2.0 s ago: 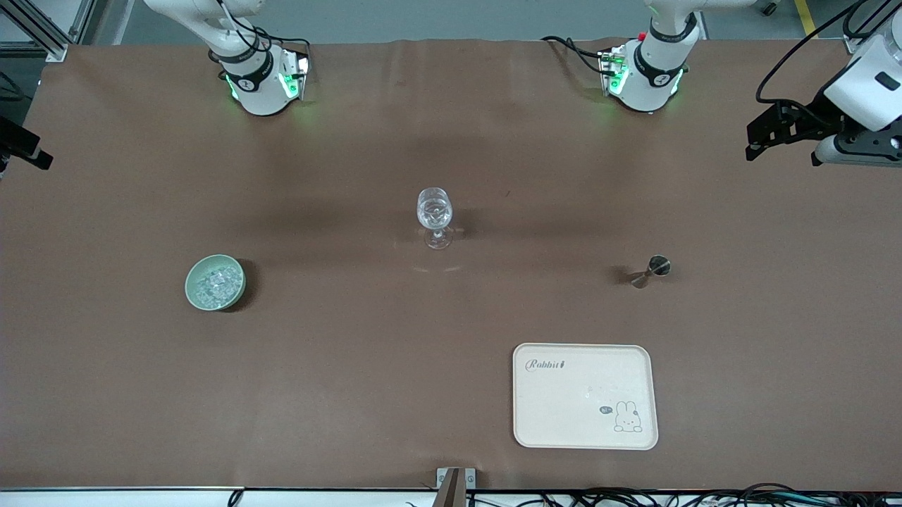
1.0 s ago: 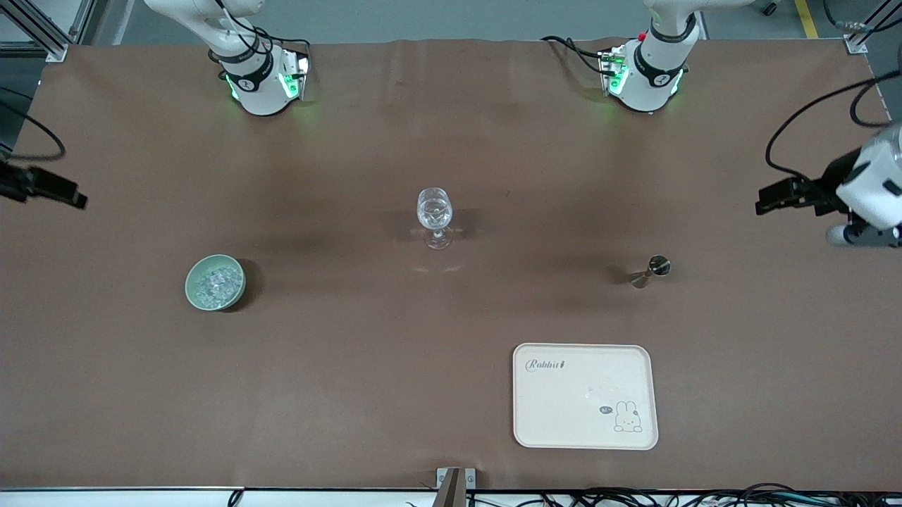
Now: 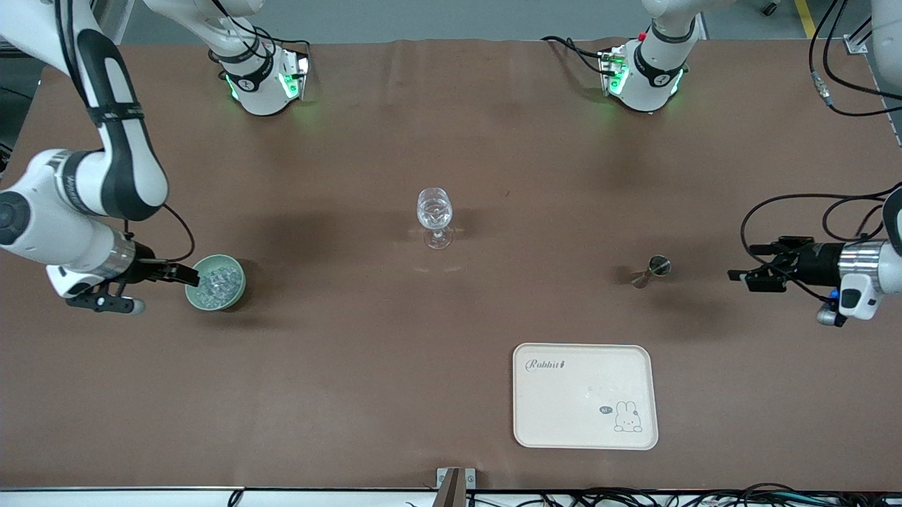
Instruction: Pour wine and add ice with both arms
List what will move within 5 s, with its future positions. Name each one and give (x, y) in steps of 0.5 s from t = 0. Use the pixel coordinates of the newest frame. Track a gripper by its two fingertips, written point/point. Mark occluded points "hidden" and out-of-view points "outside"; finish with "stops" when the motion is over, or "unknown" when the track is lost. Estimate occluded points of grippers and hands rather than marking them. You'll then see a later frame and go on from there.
metal jigger: (651, 272) (651, 272) (651, 272) (651, 272) (651, 272) (651, 272) (651, 273) (649, 276) (620, 280) (555, 273) (501, 253)
clear ice cube: (221, 283) (221, 283) (221, 283) (221, 283) (221, 283) (221, 283) (220, 282) (213, 279) (176, 277) (104, 237) (46, 165)
robot's left gripper: (730, 274)/(750, 251) (690, 289)/(699, 260) (668, 292)/(675, 264) (651, 290)/(655, 264) (646, 286)/(649, 264) (643, 283)/(645, 266) (642, 279)/(643, 271) (641, 280)/(643, 272) (614, 288)/(615, 280) (552, 286)/(553, 276) (498, 263)/(500, 254)
robot's right gripper: (155, 277)/(194, 282) (186, 284)/(217, 288) (194, 283)/(217, 286) (199, 282)/(220, 285) (202, 282)/(220, 284) (204, 282)/(220, 284) (207, 282)/(218, 283) (203, 279)/(213, 281) (167, 279)/(178, 281) (84, 256)/(99, 259) (25, 166)/(41, 168)

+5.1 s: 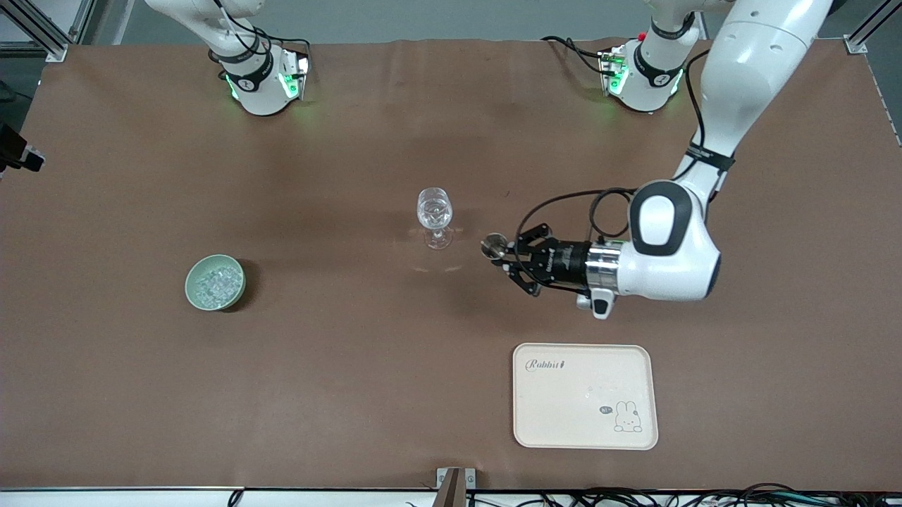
metal jigger: (496, 251) (463, 212) (456, 197) (451, 198) (446, 198) (443, 200) (444, 198) (441, 193) (457, 210) (545, 294) (616, 371)
clear ice cube: (41, 156) (52, 163) (55, 165) (56, 165) (57, 166) (58, 166) (58, 166) (60, 166) (96, 166) (230, 162) (365, 168)
robot's left gripper: (493, 260)/(495, 251) (469, 224)/(472, 215) (468, 209)/(470, 200) (463, 206)/(464, 197) (462, 206)/(463, 197) (458, 210)/(459, 201) (465, 207)/(466, 198) (456, 200)/(458, 191) (460, 212)/(463, 203) (545, 307)/(545, 296) (615, 385)/(612, 374)
robot's right gripper: (25, 164)/(41, 166) (35, 170)/(50, 172) (37, 172)/(53, 174) (42, 174)/(57, 176) (42, 174)/(57, 176) (42, 174)/(57, 176) (42, 174)/(57, 176) (42, 174)/(57, 176) (71, 175)/(86, 177) (213, 166)/(228, 169) (350, 175)/(363, 179)

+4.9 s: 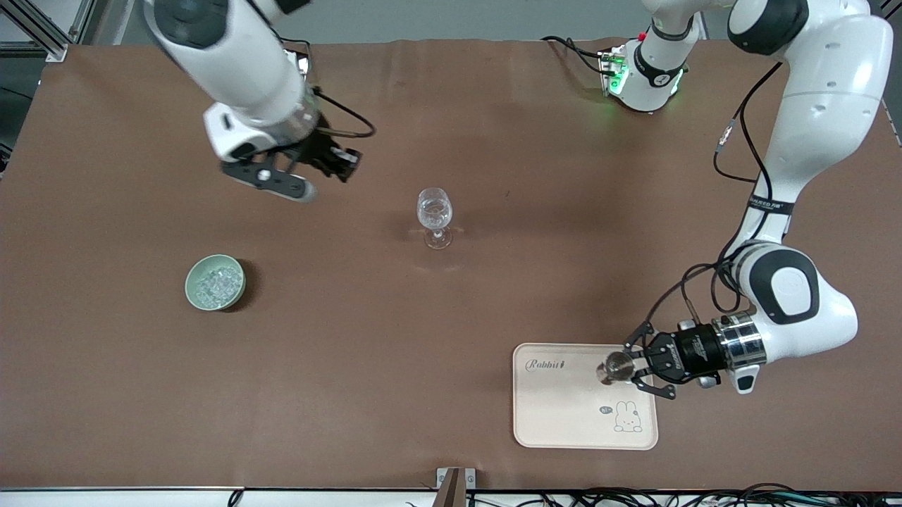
metal jigger: (615, 369) (624, 382) (623, 386) (621, 387) stops
clear ice cube: (355, 163) (416, 189) (440, 199) (441, 205) (441, 208) (441, 209) stops
robot's left gripper: (607, 378)/(603, 367) (627, 398)/(622, 389) (616, 397)/(612, 387) (615, 398)/(611, 389) (615, 401)/(606, 383) (625, 410)/(607, 372) (663, 392)/(654, 350) (670, 362)/(684, 324) (688, 309)/(731, 286) (762, 240)/(827, 230) (784, 170)/(850, 169)
robot's right gripper: (332, 172)/(345, 176) (402, 199)/(413, 203) (413, 196)/(424, 199) (418, 199)/(429, 202) (419, 201)/(430, 204) (422, 201)/(433, 204) (420, 201)/(435, 205) (409, 202)/(437, 211) (300, 203)/(347, 222) (101, 191)/(160, 206) outside/(58, 189)

